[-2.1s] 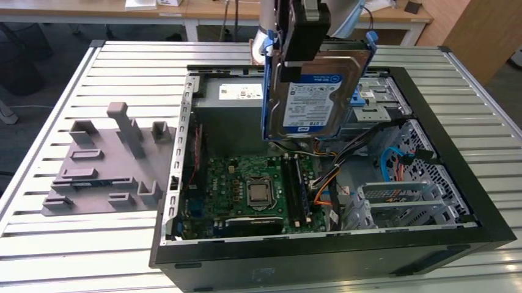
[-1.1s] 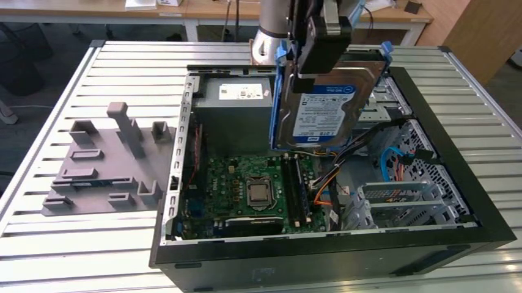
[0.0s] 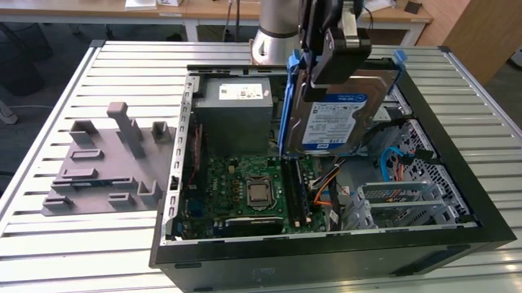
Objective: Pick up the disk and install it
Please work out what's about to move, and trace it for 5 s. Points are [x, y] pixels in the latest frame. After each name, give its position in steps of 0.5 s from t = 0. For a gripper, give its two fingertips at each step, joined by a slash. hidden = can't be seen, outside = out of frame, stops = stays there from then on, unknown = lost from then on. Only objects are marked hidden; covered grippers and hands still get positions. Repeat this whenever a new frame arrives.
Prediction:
hard disk in blue caddy: [338, 107] [341, 115] [344, 122] [349, 125] [356, 128] [361, 133] [367, 138] [374, 141] [381, 144] [388, 147] [394, 148]
gripper: [308, 83]/[313, 99] [310, 90]/[314, 108] [312, 97]/[317, 116] [318, 101]/[323, 120] [326, 104]/[331, 123] [331, 110]/[336, 130] [336, 114]/[342, 134] [345, 117]/[352, 137] [354, 120]/[361, 140] [361, 124]/[369, 144] [368, 127]/[377, 148]

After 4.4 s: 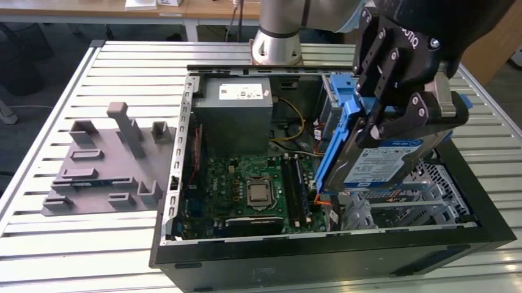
hard disk in blue caddy: [387, 146] [393, 148] [399, 150] [405, 151] [411, 153] [415, 153] [420, 153] [428, 154] [430, 154] stops
gripper: [360, 123]/[367, 143] [367, 127]/[375, 147] [376, 128]/[385, 148] [386, 128]/[395, 148] [393, 128]/[402, 148] [395, 128]/[405, 149] [405, 129]/[415, 149] [412, 129]/[422, 150] [413, 131]/[424, 151] [417, 131]/[428, 151] [420, 131]/[431, 151]

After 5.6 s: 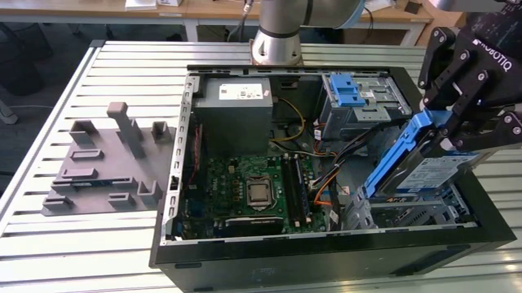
hard disk in blue caddy: [432, 157] [430, 159] [428, 162] [425, 166] [423, 168] [421, 170] [419, 172] [418, 174] [416, 176] [415, 177] [410, 183]
gripper: [419, 132]/[430, 152] [418, 134]/[428, 154] [415, 138]/[426, 157] [413, 141]/[423, 160] [412, 143]/[421, 162] [410, 145]/[420, 164] [409, 147]/[418, 166] [408, 148]/[417, 167] [406, 150]/[416, 169] [405, 151]/[414, 170] [404, 153]/[412, 172]

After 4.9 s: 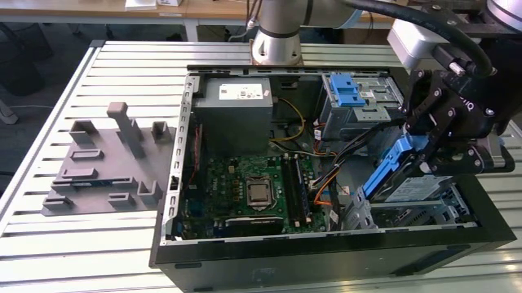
hard disk in blue caddy: [413, 179] [398, 200] [391, 208] stops
gripper: [404, 153]/[413, 172] [400, 155]/[411, 177] [396, 156]/[409, 184] [396, 167]/[402, 181] [396, 176]/[397, 178] [395, 179]/[395, 179] [394, 180]/[394, 180] [393, 181]/[394, 181] [399, 180]/[399, 181] [407, 180]/[407, 180] [414, 180]/[414, 180]

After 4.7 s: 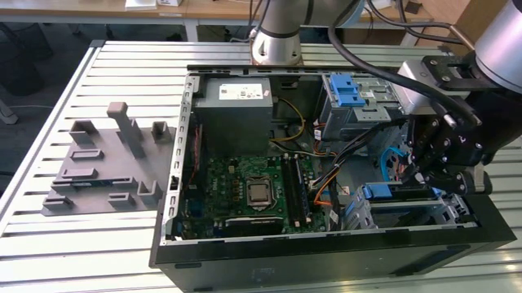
gripper: [410, 180]/[410, 180] [417, 179]/[417, 180] [418, 179]/[418, 179] [420, 177]/[420, 177] [421, 177]/[421, 177] [432, 176]/[432, 176] [438, 173]/[438, 173] [437, 169]/[437, 169] [435, 166]/[435, 166] [433, 162]/[433, 163] [431, 158]/[431, 158]

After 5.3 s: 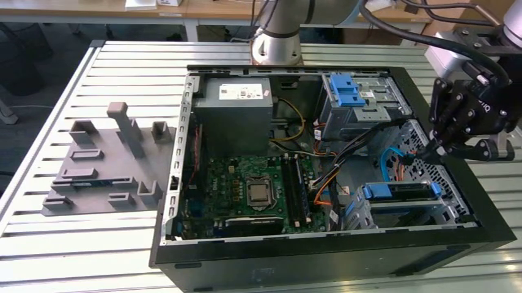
gripper: [430, 156]/[430, 156] [427, 153]/[428, 154] [424, 150]/[426, 154] [422, 146]/[425, 154] [420, 144]/[423, 153] [421, 143]/[424, 152] [420, 145]/[423, 153] [420, 145]/[423, 154] [420, 147]/[423, 155] [421, 149]/[422, 153] [418, 150]/[419, 153]

